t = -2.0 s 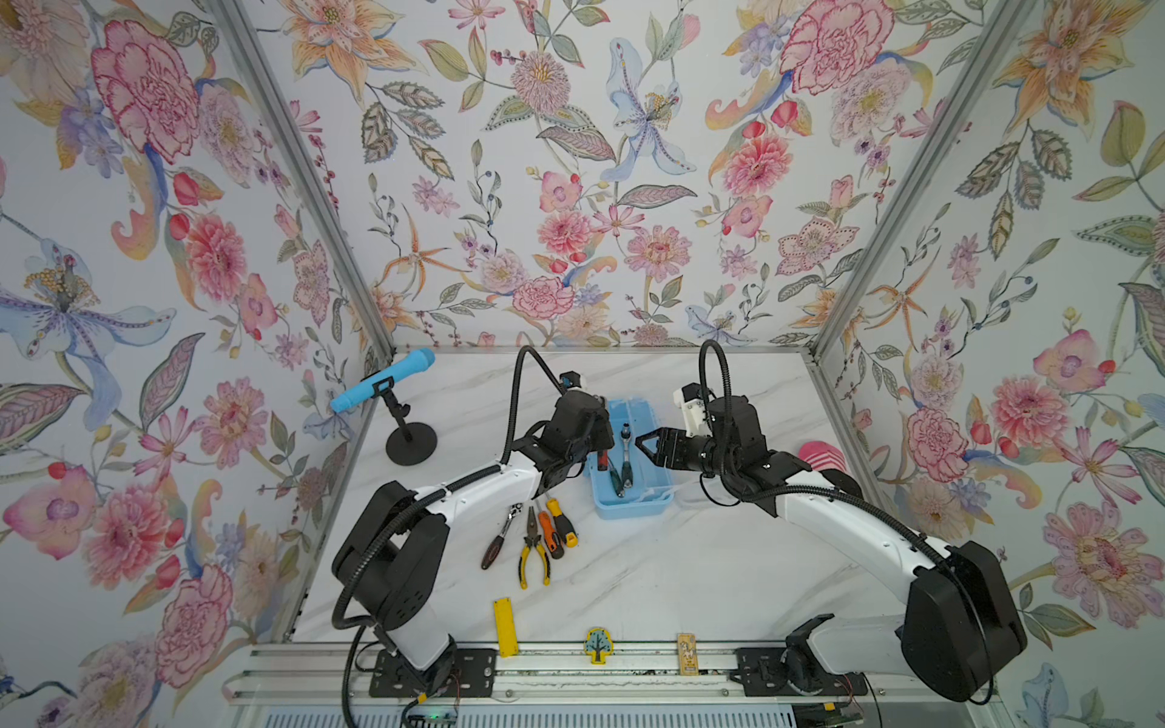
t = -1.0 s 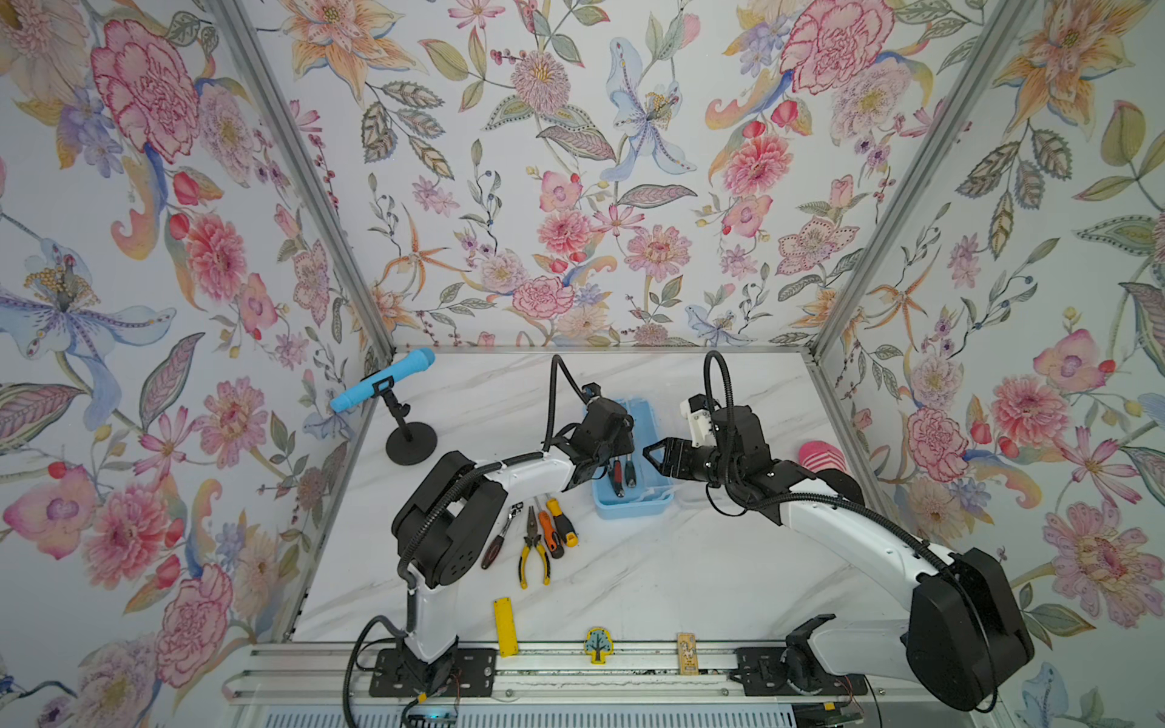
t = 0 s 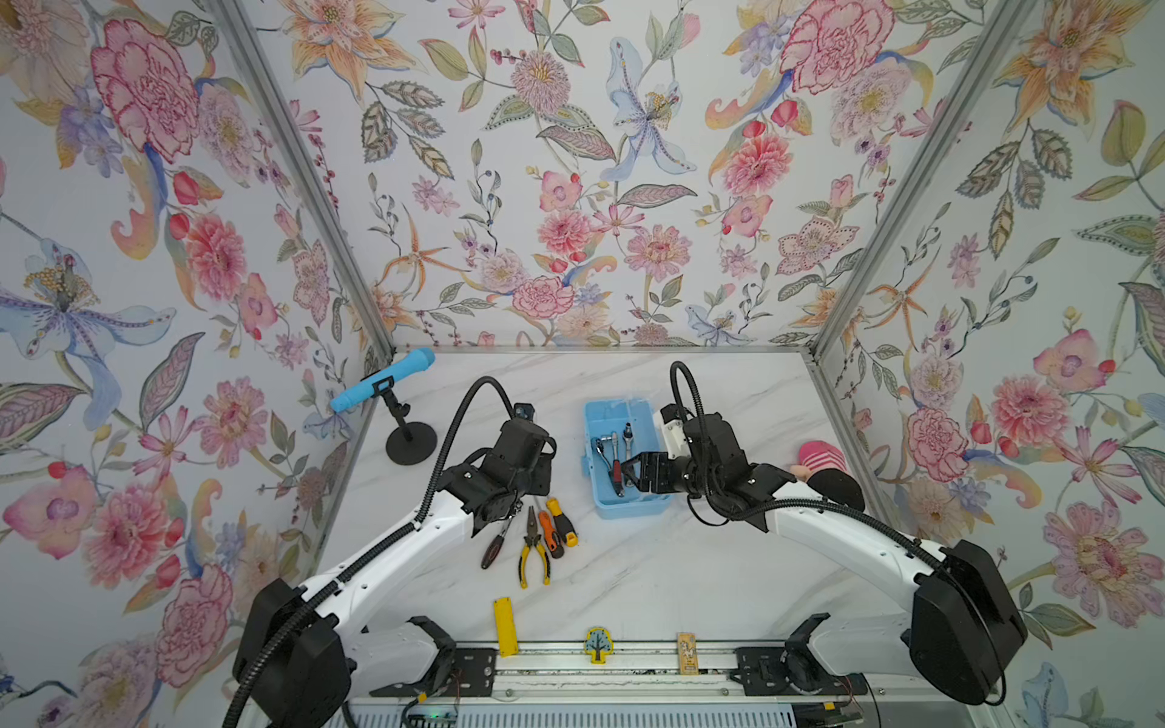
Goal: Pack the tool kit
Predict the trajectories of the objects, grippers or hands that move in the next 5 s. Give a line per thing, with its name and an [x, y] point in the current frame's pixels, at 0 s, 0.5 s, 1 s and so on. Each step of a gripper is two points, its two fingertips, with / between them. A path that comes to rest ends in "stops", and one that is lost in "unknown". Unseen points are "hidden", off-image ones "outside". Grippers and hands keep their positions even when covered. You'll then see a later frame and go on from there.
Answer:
ratchet wrench with dark handle: [501, 535] [501, 535] [501, 535] [501, 535] [519, 506] [542, 470] [581, 449] [622, 443] [630, 455] stops
robot's left gripper: [523, 462]/[544, 464] [507, 498]/[530, 501] [503, 518]/[526, 521] [502, 522]/[517, 524] [510, 522]/[514, 522] [517, 498]/[520, 498] [612, 425]/[615, 425] [619, 429]/[622, 428] [619, 428]/[631, 423] [615, 416]/[630, 411] [580, 415]/[599, 413]

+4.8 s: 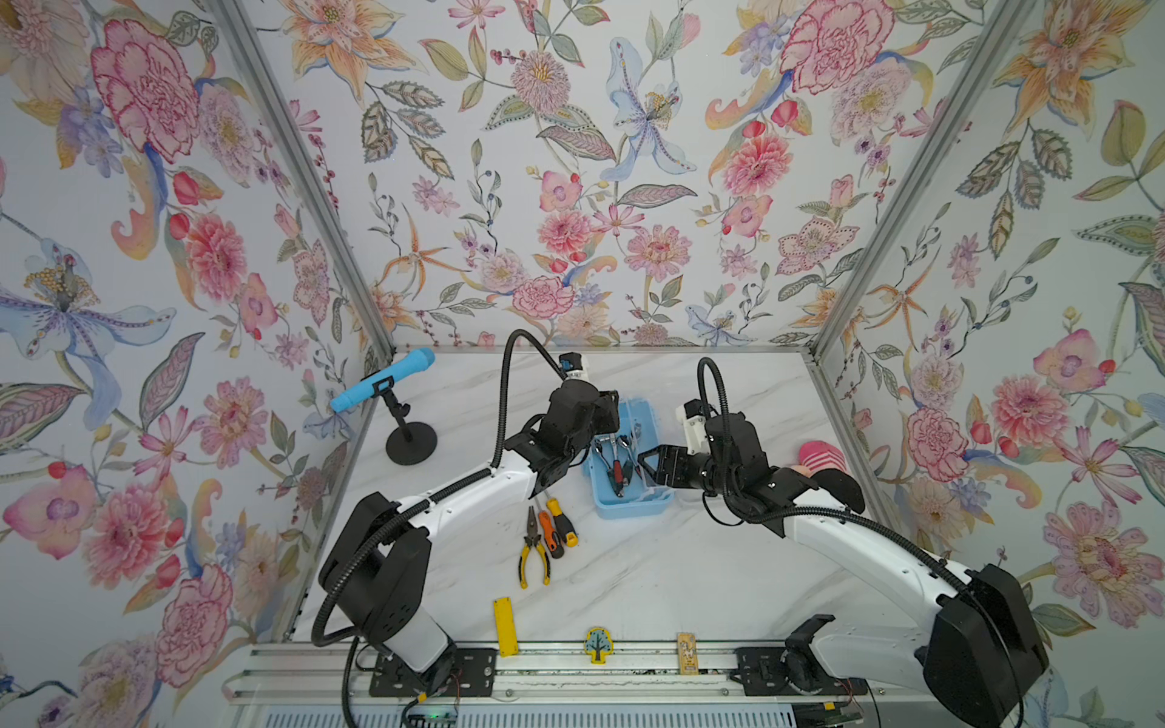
yellow-handled pliers: [533, 546] [533, 546] [533, 546] [533, 546] [533, 546] [533, 546] [533, 546] [532, 547] [531, 548] [573, 498] [614, 453]
robot's left gripper: [600, 398]/[618, 395] [555, 444]/[575, 442] [523, 485]/[545, 482] [531, 477]/[555, 475] [522, 495]/[547, 495] [510, 535]/[534, 533] [514, 548]/[533, 548] [518, 550]/[532, 549] [520, 550]/[526, 550] [524, 509]/[531, 509] [609, 434]/[615, 436]
robot's right gripper: [639, 458]/[662, 460] [623, 472]/[648, 469] [614, 483]/[640, 479] [602, 491]/[630, 484] [606, 512]/[634, 503] [604, 509]/[634, 499] [605, 504]/[634, 496] [603, 501]/[631, 494] [606, 503]/[633, 496] [612, 492]/[639, 487] [691, 441]/[720, 445]

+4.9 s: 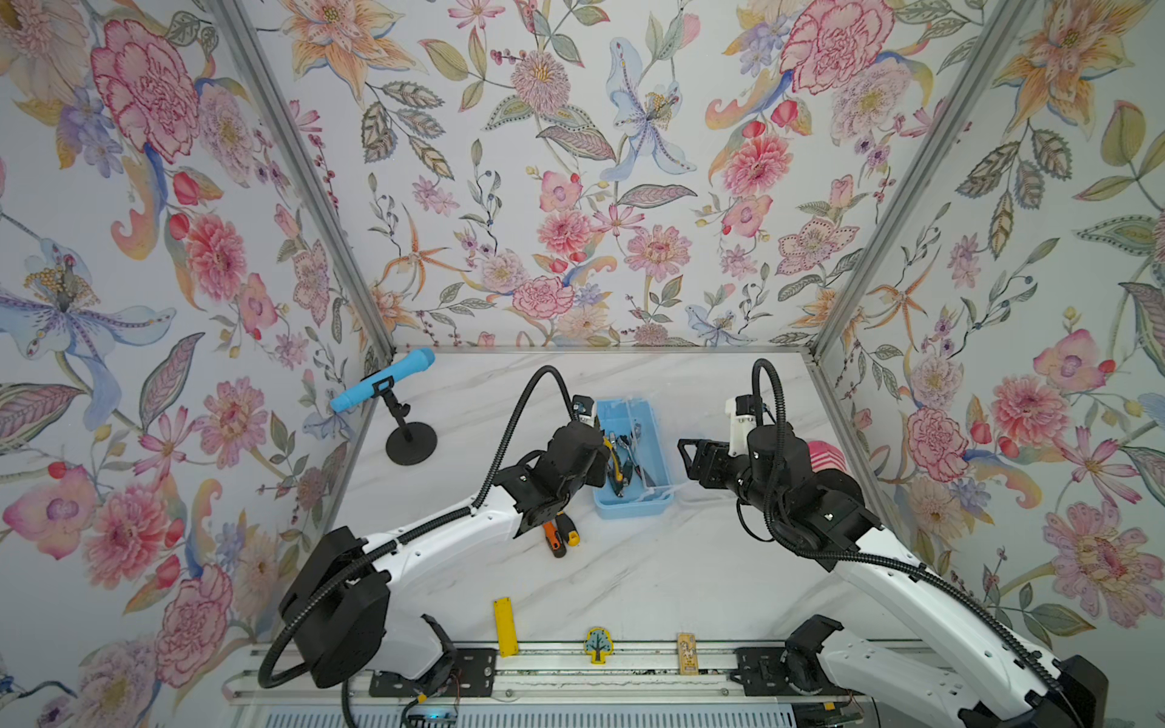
yellow-handled pliers: [606, 459] [648, 431] [661, 430] [660, 441] [660, 446] [659, 446] hidden [659, 446] stops
robot's left gripper: [591, 444]/[598, 445] [649, 420]/[656, 422] [653, 420]/[659, 421] [648, 440]/[654, 441] [644, 427]/[662, 431] [591, 446]/[610, 448] [553, 476]/[572, 475] [541, 498]/[563, 496] [533, 522]/[558, 519] [529, 524]/[551, 521] [539, 518]/[555, 516]
robot's right gripper: [680, 443]/[708, 446] [701, 449]/[730, 454] [703, 451]/[731, 457] [698, 455]/[726, 461] [691, 455]/[719, 460] [623, 473]/[651, 467] [579, 497]/[607, 484] [577, 503]/[607, 488] [591, 505]/[621, 493] stops

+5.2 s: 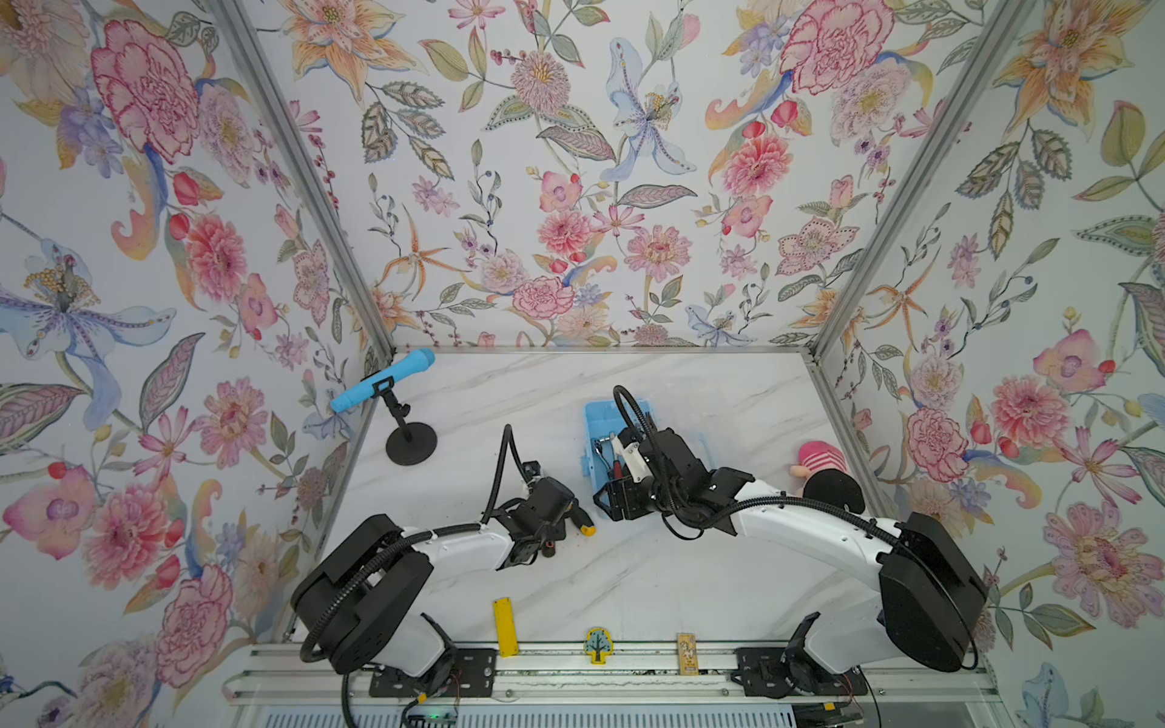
orange screwdriver: [544, 517] [552, 491] [586, 443] [651, 419] [673, 427] [680, 425] [687, 422] [692, 421] [694, 423] stops
robot's left gripper: [540, 516]/[551, 515] [533, 512]/[543, 511] [579, 445]/[589, 445] [648, 425]/[658, 425] [671, 432]/[680, 430] [688, 429]/[695, 426] [690, 420]/[696, 415] [690, 427]/[696, 423] [691, 426]/[698, 421] stops
robot's right gripper: [595, 499]/[623, 490] [595, 496]/[622, 489] [624, 470]/[651, 466] [686, 467]/[714, 470] [696, 467]/[723, 472] [702, 467]/[729, 473] [705, 470]/[733, 475] [706, 476]/[734, 482] stops

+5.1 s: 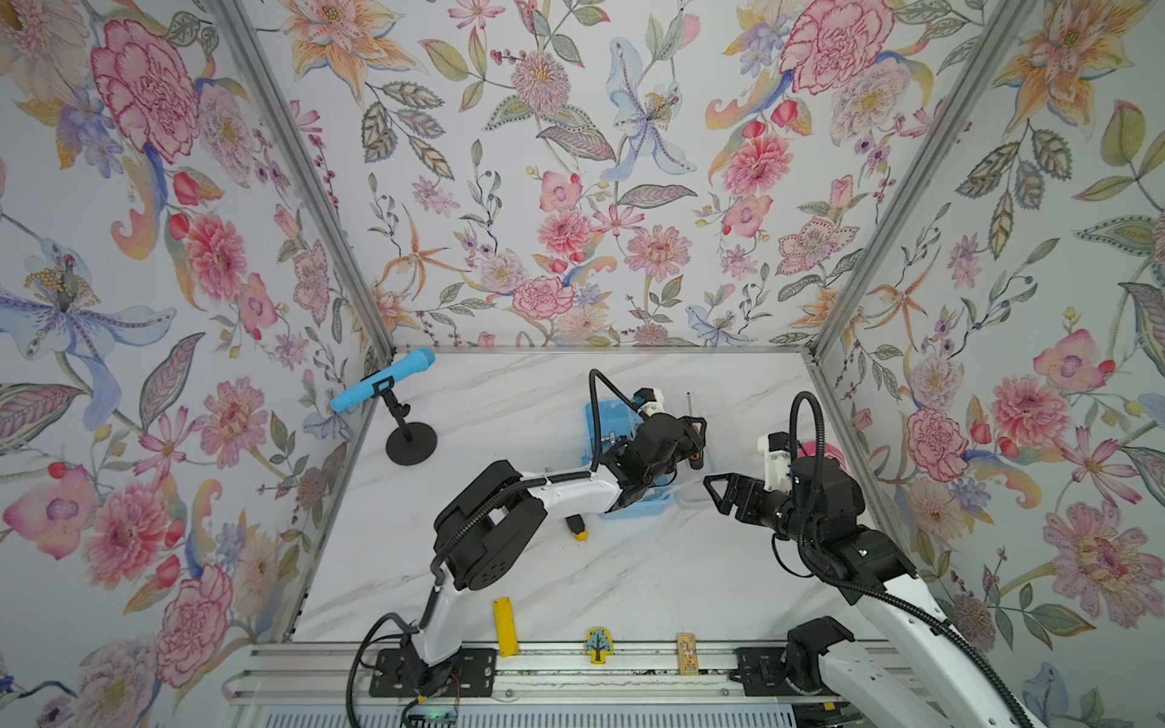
yellow and black screwdriver: [566, 506] [566, 506] [566, 506] [566, 506] [566, 506] [566, 506] [567, 496] [568, 479] [638, 456] [725, 431] [724, 426]
robot's left gripper: [692, 429]/[705, 421] [619, 446]/[636, 442] [530, 502]/[543, 497] [517, 513]/[530, 508] [517, 514]/[531, 509] [518, 515]/[532, 509] [523, 507]/[536, 502] [530, 484]/[545, 480] [557, 459]/[574, 456] [578, 452]/[594, 451] [578, 451]/[594, 450]
robot's right gripper: [706, 480]/[737, 487] [662, 477]/[694, 475] [570, 490]/[595, 477] [551, 509]/[573, 495] [549, 506]/[570, 492] [550, 511]/[570, 497] [555, 506]/[568, 498] [559, 492]/[567, 488] [664, 393]/[674, 391] [716, 428]/[727, 426] [716, 423]/[726, 421]

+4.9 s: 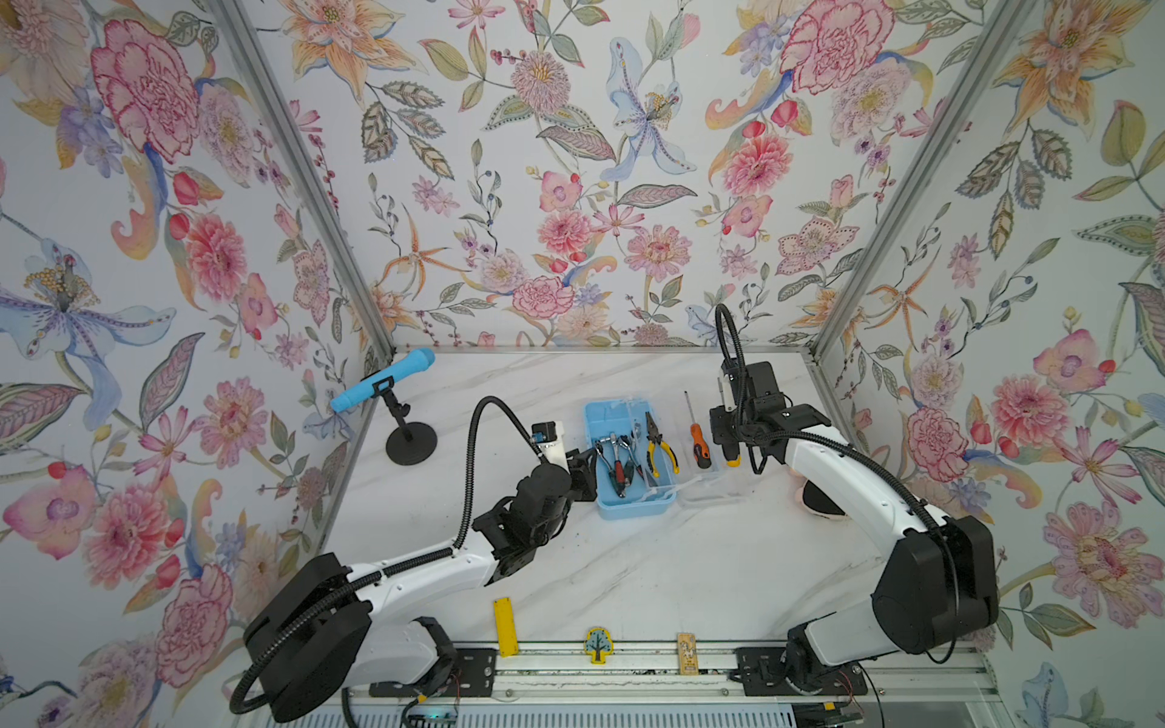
blue toolbox with clear lid: [661, 455] [661, 455] [661, 455] [661, 455] [661, 455] [661, 455] [660, 454] [657, 451] [647, 456] [637, 464] [633, 470]
robot's left gripper: [579, 452]/[594, 450] [574, 450]/[590, 448] [568, 445]/[585, 443] [564, 413]/[588, 411] [576, 418]/[598, 417] [579, 426]/[597, 425] [587, 426]/[594, 425] [586, 425]/[589, 424] [585, 425]/[589, 424] [589, 426]/[592, 425] [597, 439]/[600, 437]
robot's right gripper: [720, 420]/[730, 419] [713, 428]/[723, 426] [708, 428]/[734, 423] [726, 451]/[749, 457] [747, 476]/[767, 487] [749, 492]/[761, 500] [744, 486]/[746, 487] [742, 480]/[745, 481] [715, 436]/[719, 436] [621, 453]/[637, 446] [624, 456]/[644, 450]

